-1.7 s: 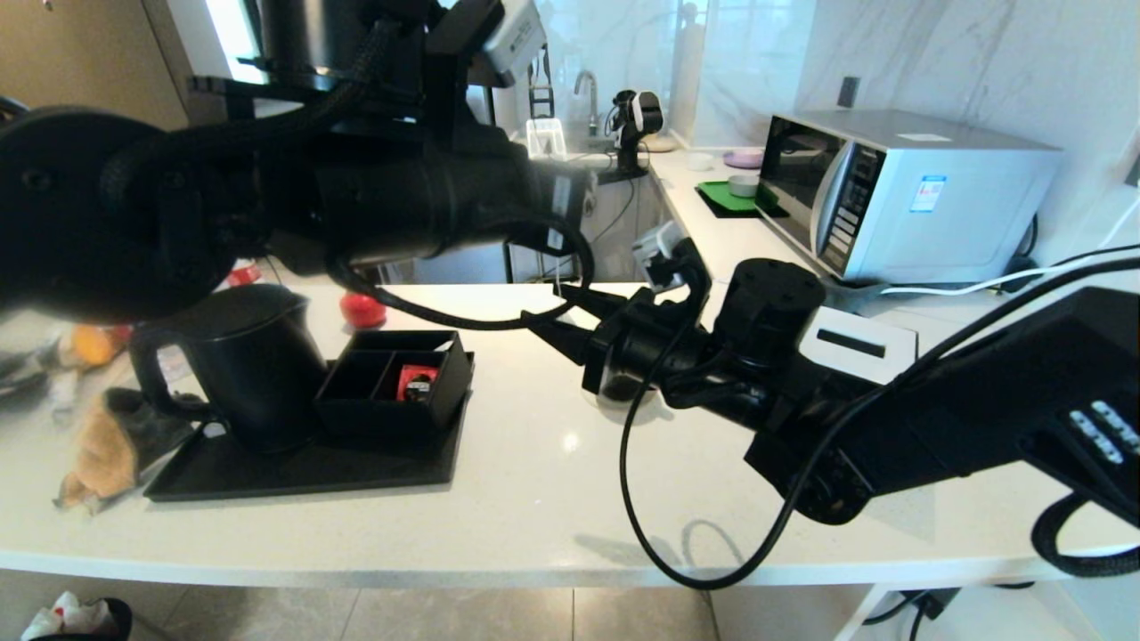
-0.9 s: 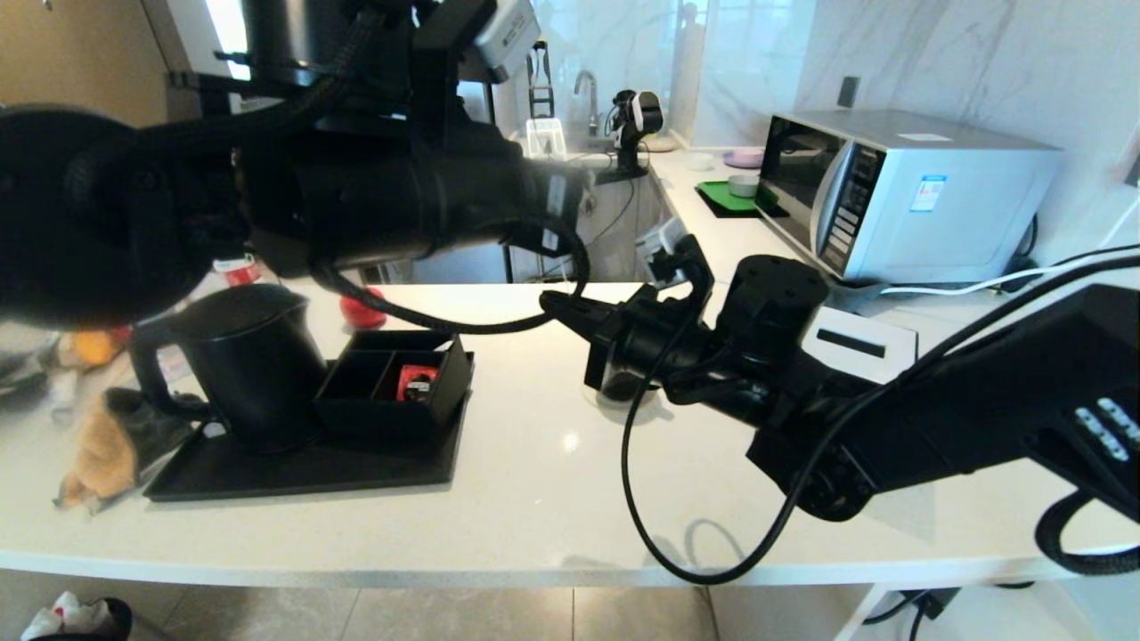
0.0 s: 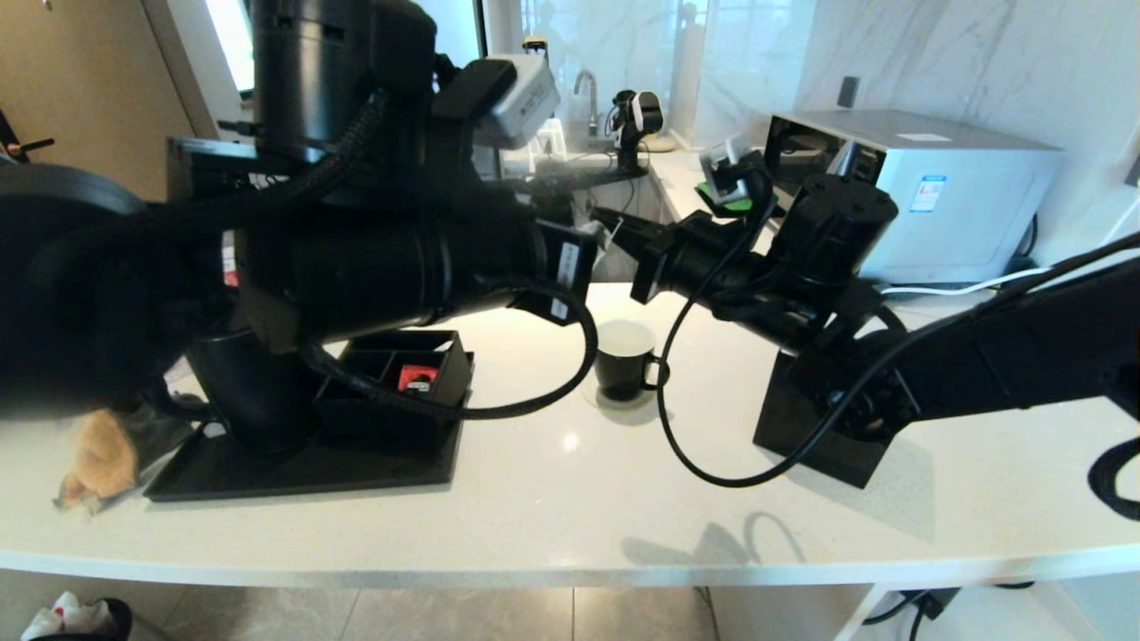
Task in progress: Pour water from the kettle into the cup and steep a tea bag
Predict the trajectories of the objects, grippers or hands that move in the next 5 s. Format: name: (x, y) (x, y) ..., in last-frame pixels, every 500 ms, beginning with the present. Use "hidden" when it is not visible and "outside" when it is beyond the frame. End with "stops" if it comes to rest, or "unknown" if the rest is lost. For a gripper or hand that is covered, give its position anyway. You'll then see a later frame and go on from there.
tea bag: (595, 239) (611, 234) (619, 232) (624, 234) (630, 237) (636, 237) (641, 240) (639, 268) (636, 295) (674, 308) (689, 303)
robot's left gripper: (573, 244) (586, 222) (584, 188) (587, 189) (586, 192) (576, 190) (579, 177) (586, 215) (572, 275) (551, 283) (535, 291)
robot's right gripper: (621, 206) (633, 183) (633, 180) (635, 176) (635, 178) (643, 191) (650, 206) (656, 201) (670, 194) (675, 188) (683, 184)

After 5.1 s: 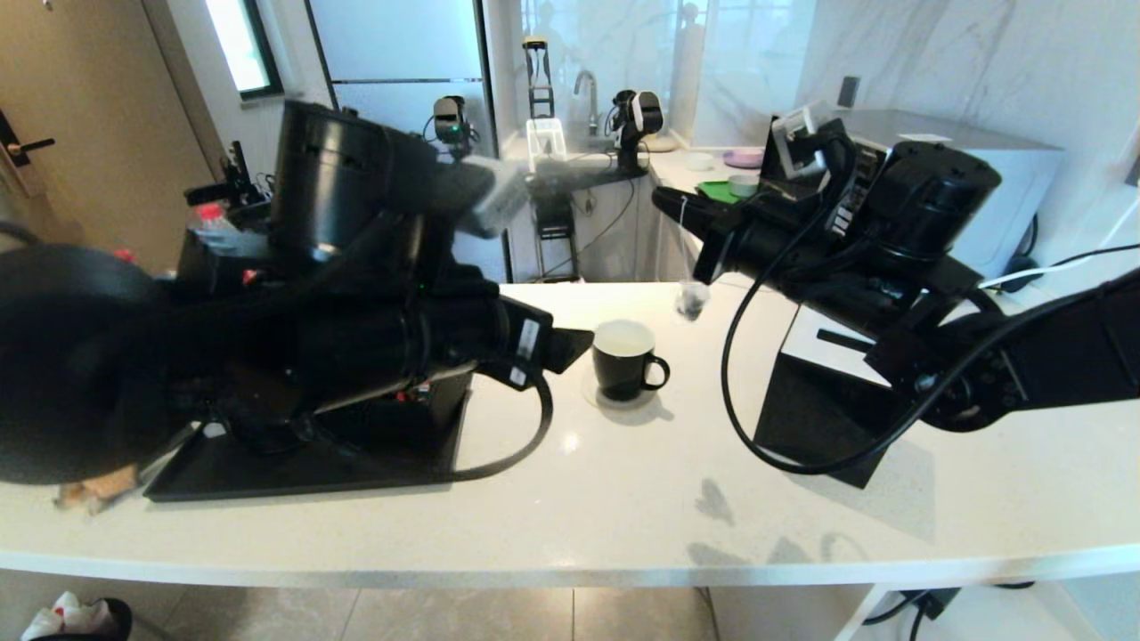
tea bag: (691, 301) (672, 310) (632, 322) (639, 316) (653, 317) (645, 327) (625, 340) (630, 342) (629, 342) (624, 346) hidden
robot's left gripper: (525, 308) (474, 356) (421, 367) (376, 387) (349, 413) (309, 475) (263, 514) (163, 596) outside outside outside
robot's right gripper: (683, 184) (679, 189) (653, 186) (640, 217) (640, 222) (636, 237) (634, 244) (633, 243) (633, 242) (633, 245) (630, 257)

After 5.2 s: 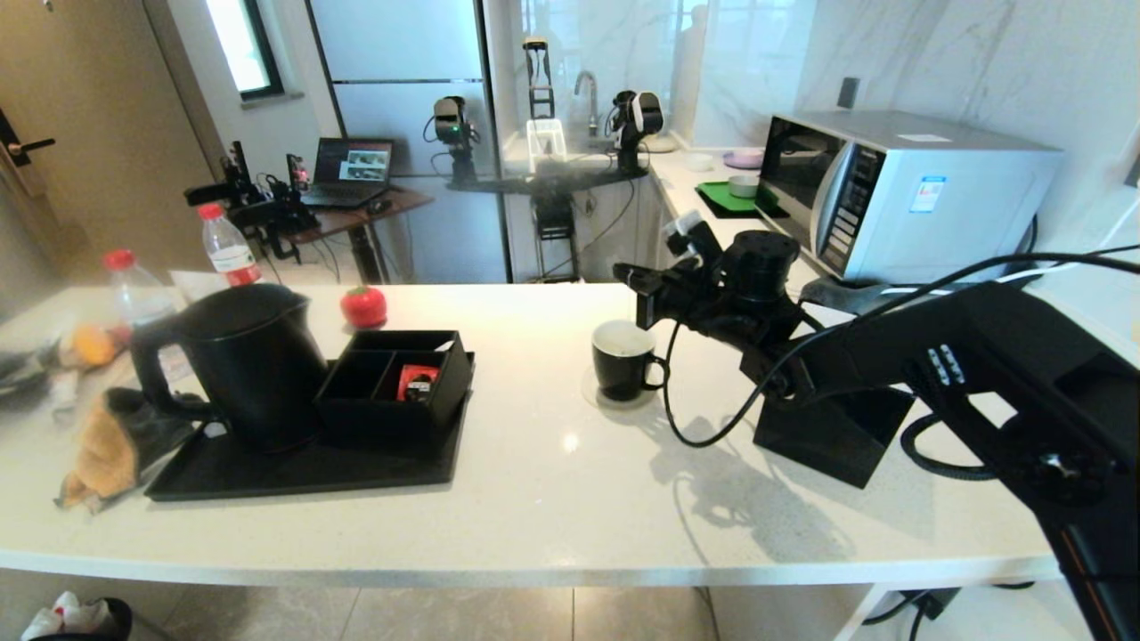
tea bag: hidden hidden hidden hidden (623, 326) (625, 322) (617, 322) (623, 342) (622, 356) hidden hidden
robot's right gripper: (628, 261) (627, 263) (627, 265) (626, 267) (627, 248) (626, 213) (624, 219) (622, 241) (618, 264) stops

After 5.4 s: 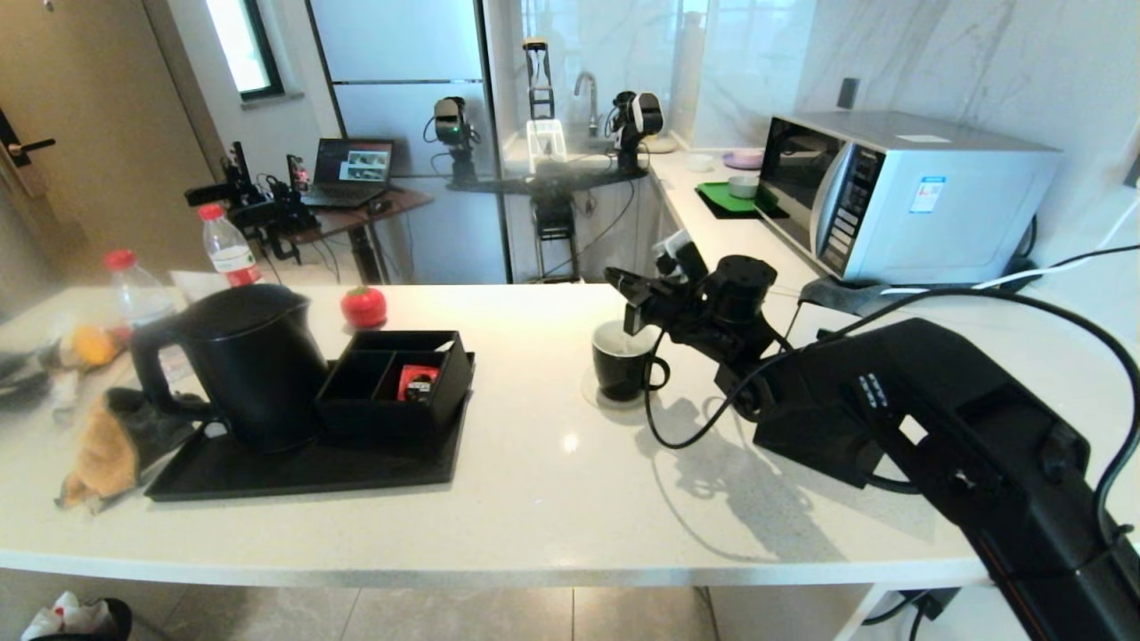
tea bag: hidden hidden (636, 331) (645, 327) (661, 320) (659, 330) (650, 321) (632, 315) hidden hidden (635, 330)
robot's right gripper: (621, 266) (627, 276) (637, 252) (658, 209) (656, 224) (650, 237) (652, 212) (646, 216) (635, 270) (634, 276) (645, 225)

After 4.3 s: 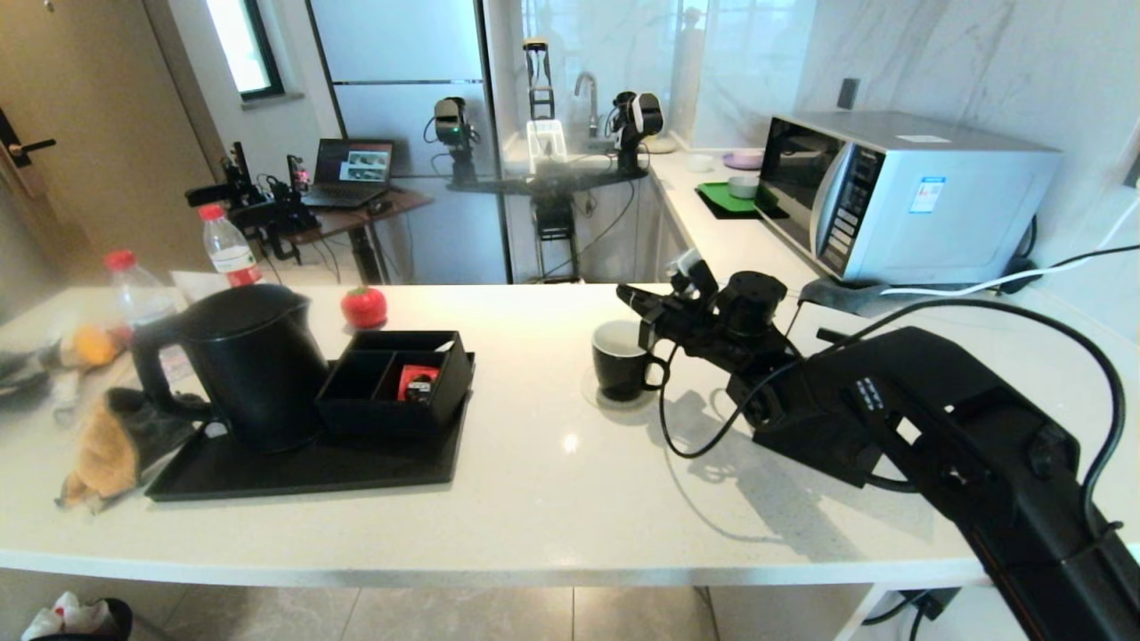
tea bag: hidden (631, 345) (642, 310) (689, 275) (732, 274) (768, 289) (831, 301) (851, 303) (859, 304) (867, 309) (862, 318)
robot's right gripper: (633, 283) (638, 254) (654, 195) (695, 150) (776, 116) (828, 145) (885, 181) (915, 189) (924, 197) (937, 184) (932, 201)

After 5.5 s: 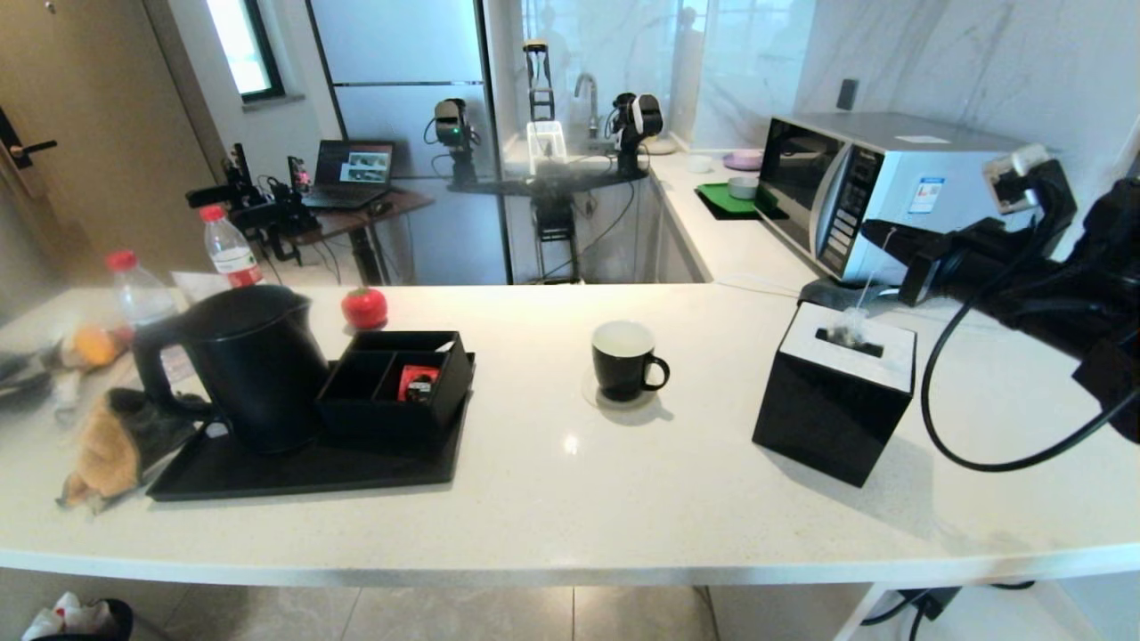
robot's right gripper: (897, 217) (879, 264) (878, 274) (878, 281) (916, 282) (932, 272) (961, 277) (988, 294) (1002, 299) (1002, 314) (987, 348)

